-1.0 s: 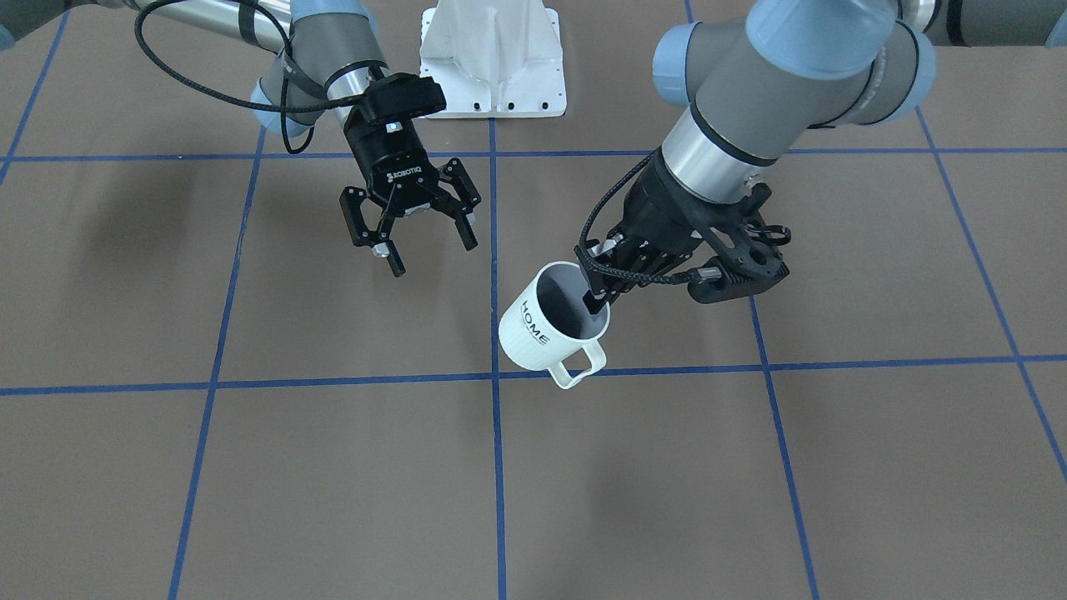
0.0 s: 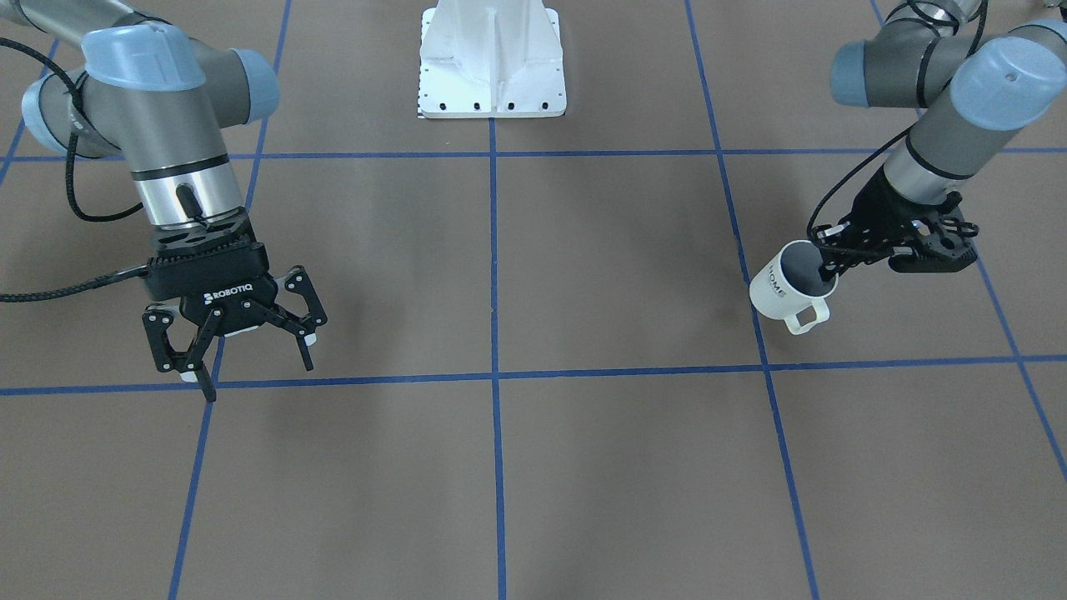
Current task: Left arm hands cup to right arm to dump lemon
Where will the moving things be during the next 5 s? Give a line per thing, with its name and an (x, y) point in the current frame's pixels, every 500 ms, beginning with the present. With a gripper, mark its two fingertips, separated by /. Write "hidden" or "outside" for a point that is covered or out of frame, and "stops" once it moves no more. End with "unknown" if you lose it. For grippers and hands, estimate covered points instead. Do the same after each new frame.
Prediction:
white mug: (794, 285) (824, 277) (846, 272) stops
robot's left gripper: (823, 277)/(820, 277) (869, 260)/(867, 259) (880, 263)/(873, 263) (936, 261)/(880, 259) outside/(1017, 237) outside outside outside stops
robot's right gripper: (312, 374)/(225, 402) (241, 371)/(151, 399) (159, 366)/(63, 396) (43, 357)/outside outside outside outside outside stops

